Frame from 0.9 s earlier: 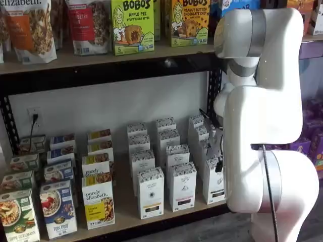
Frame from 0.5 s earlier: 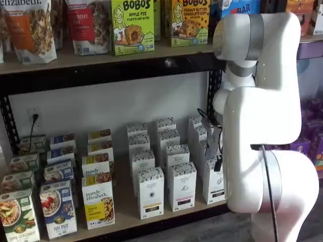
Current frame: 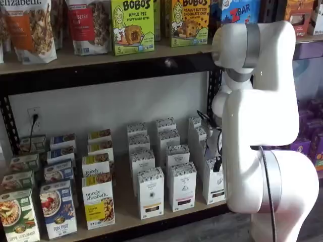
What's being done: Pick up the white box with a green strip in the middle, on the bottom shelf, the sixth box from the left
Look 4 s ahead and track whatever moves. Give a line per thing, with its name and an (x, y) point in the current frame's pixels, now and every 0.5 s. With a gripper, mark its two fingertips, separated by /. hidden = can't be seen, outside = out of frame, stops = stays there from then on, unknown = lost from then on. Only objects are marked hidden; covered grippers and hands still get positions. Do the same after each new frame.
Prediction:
white box with green strip: (215, 180) (215, 180) (215, 180) (215, 180) (215, 180) (215, 180) (216, 183) (217, 188) (217, 192)
robot gripper: (216, 172)/(210, 162) (215, 173)/(210, 163) (216, 176)/(210, 165) (216, 178)/(211, 168) (216, 179)/(211, 170) (215, 178)/(212, 171) (215, 180)/(212, 174) (216, 184)/(213, 178) (216, 187)/(213, 181)

